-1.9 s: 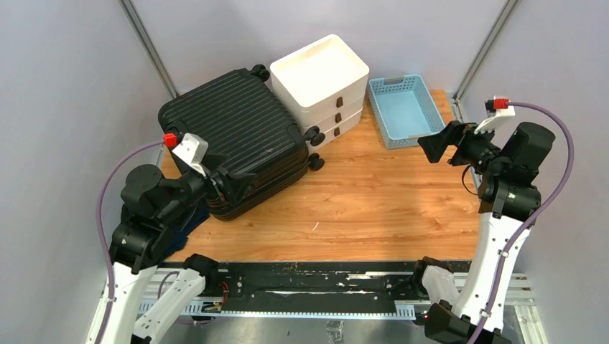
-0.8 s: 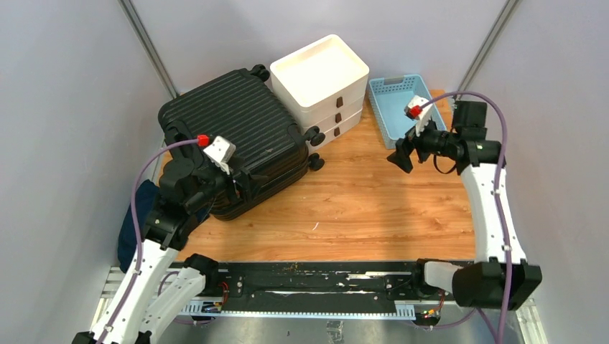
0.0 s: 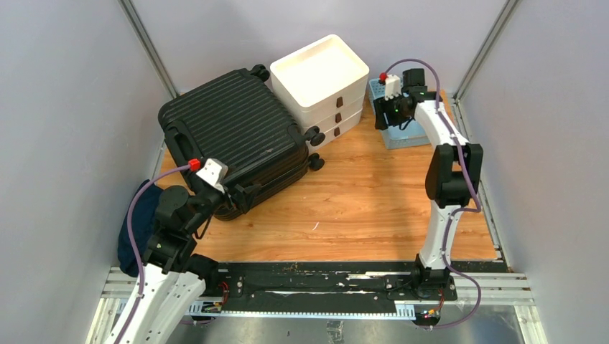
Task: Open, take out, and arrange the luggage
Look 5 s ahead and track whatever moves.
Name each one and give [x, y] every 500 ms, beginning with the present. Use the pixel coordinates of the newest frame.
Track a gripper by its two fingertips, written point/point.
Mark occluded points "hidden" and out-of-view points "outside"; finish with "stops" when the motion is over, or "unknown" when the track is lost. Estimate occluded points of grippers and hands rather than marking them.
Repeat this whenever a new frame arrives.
light blue plastic basket: [405, 111] [412, 112] [419, 113] [420, 114] [425, 116] [434, 119] [444, 120] [449, 121] stops
robot's right gripper: [376, 127]/[388, 122] [380, 132]/[388, 129] [389, 134]/[398, 130] [396, 130]/[409, 124] [407, 140]/[409, 139] [425, 139]/[426, 139] [420, 138]/[436, 133] [374, 86]/[389, 77] [354, 70]/[368, 66] [353, 66]/[367, 63] [356, 63]/[359, 63]

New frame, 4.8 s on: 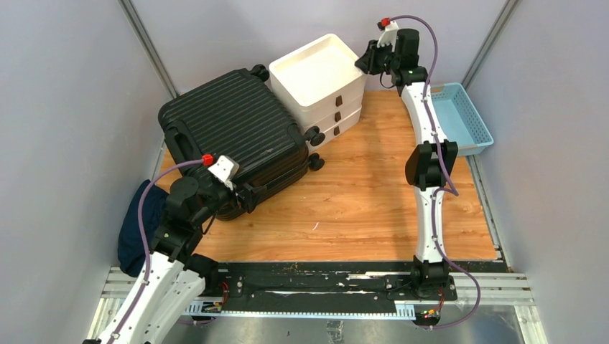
white three-drawer organizer: [319, 90] [321, 91] [360, 90] [372, 90] stops
robot's left gripper: [243, 168]/[266, 186] [243, 168]/[266, 186] [243, 168]/[266, 187] [243, 168]/[266, 187] [235, 161]/[260, 177] [241, 155]/[263, 164] [294, 119]/[320, 136] [314, 113]/[334, 134] [311, 115]/[330, 137] [310, 128]/[326, 144] [310, 135]/[318, 144]
robot's right gripper: [356, 63]/[359, 62] [360, 65]/[364, 64] [402, 73]/[406, 72] [418, 75]/[422, 75] [415, 79]/[435, 72] [380, 176]/[391, 158] [381, 172]/[392, 155] [383, 173]/[395, 158] [394, 174]/[407, 160] stops

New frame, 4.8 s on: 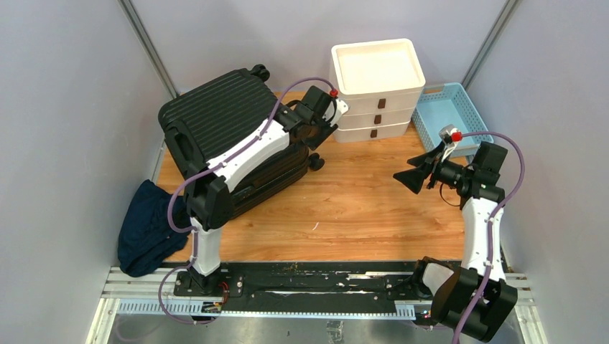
black hard-shell suitcase: [238, 143] [246, 150] [255, 157] [256, 160] [255, 163] [254, 165] [253, 166] [253, 166] [253, 166] [254, 165] [258, 163]
robot's left gripper: [310, 135]/[318, 143] [313, 143]/[319, 154] [326, 178]/[329, 191] [323, 195]/[325, 208] [322, 198]/[323, 211] [319, 202]/[319, 216] [318, 203]/[318, 216] [319, 202]/[319, 216] [319, 200]/[320, 214] [320, 197]/[321, 210] [327, 189]/[330, 202]
robot's right gripper: [394, 174]/[407, 161] [391, 175]/[403, 161] [390, 175]/[401, 161] [387, 177]/[398, 162] [357, 208]/[359, 186] [330, 208]/[331, 190] [320, 204]/[319, 191] [314, 212]/[312, 201] [311, 210]/[311, 209] [313, 208]/[313, 207] [319, 203]/[319, 203]

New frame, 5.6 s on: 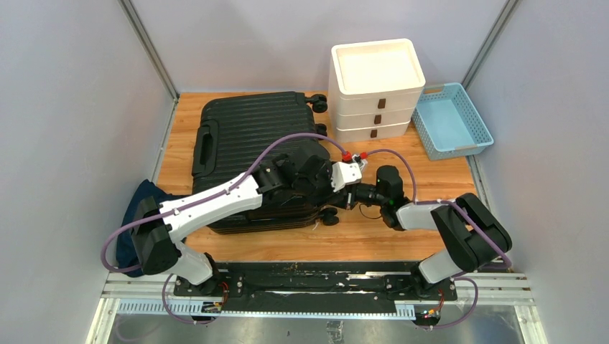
black hard-shell suitcase: [259, 162] [256, 162] [249, 167] [245, 171] [247, 170] stops
robot's left gripper: [332, 187]/[336, 199] [329, 190]/[331, 203] [305, 212]/[303, 226] [305, 214]/[303, 228] [311, 210]/[308, 224] [313, 207]/[311, 221] [314, 206]/[312, 219] stops
robot's right gripper: [321, 201]/[321, 200] [321, 209]/[324, 203] [332, 208]/[332, 190] [319, 229]/[314, 211] [309, 215]/[307, 206] [306, 216]/[304, 210] [307, 216]/[306, 213] [307, 215]/[307, 211] [306, 214]/[306, 211] [307, 215]/[307, 214] [308, 216]/[308, 216]

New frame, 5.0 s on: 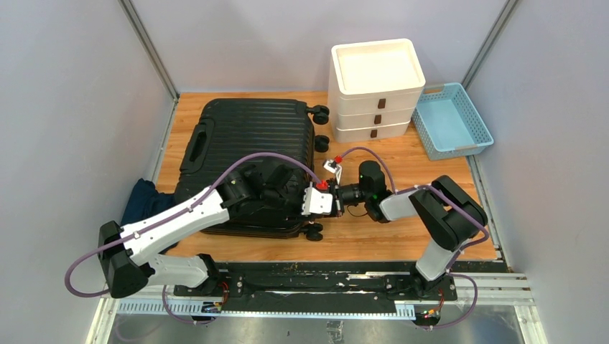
black hard-shell suitcase: [250, 167] [255, 165] [258, 162] stops
robot's left gripper: [317, 203]/[315, 217] [327, 195]/[327, 209] [336, 183]/[338, 196] [340, 178]/[343, 190] [343, 168]/[348, 187] [332, 151]/[343, 177] [311, 187]/[322, 208] [310, 182]/[319, 209] [299, 189]/[312, 212] [287, 205]/[299, 221] [279, 227]/[286, 236]
robot's right gripper: [308, 216]/[308, 216] [314, 214]/[314, 214] [319, 210]/[319, 210] [322, 208]/[322, 208] [322, 209]/[322, 209] [321, 211]/[321, 211] [321, 214]/[321, 214] [330, 221]/[332, 218] [352, 211]/[354, 185] [356, 196]/[354, 165] [357, 196]/[358, 167]

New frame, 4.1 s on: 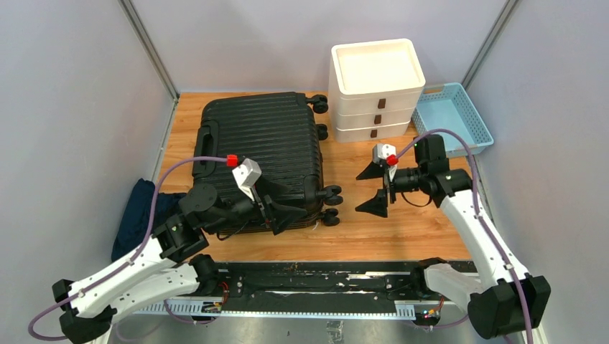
robot's left gripper: [293, 187]/[307, 209] [281, 212]/[292, 227] [278, 230]/[284, 239] [275, 234]/[281, 240] [278, 229]/[279, 230] [273, 211]/[274, 211] [277, 201]/[277, 201] [291, 210]/[298, 218] [306, 182]/[317, 212] [339, 162]/[341, 195] [339, 161]/[342, 191]
robot's right gripper: [355, 208]/[356, 180] [357, 196]/[356, 166] [357, 197]/[357, 167] [357, 198]/[357, 168] [335, 204]/[330, 177] [329, 200]/[328, 186] [331, 189]/[333, 175] [356, 199]/[361, 176] [353, 205]/[357, 185] [353, 209]/[357, 187] [354, 211]/[356, 188]

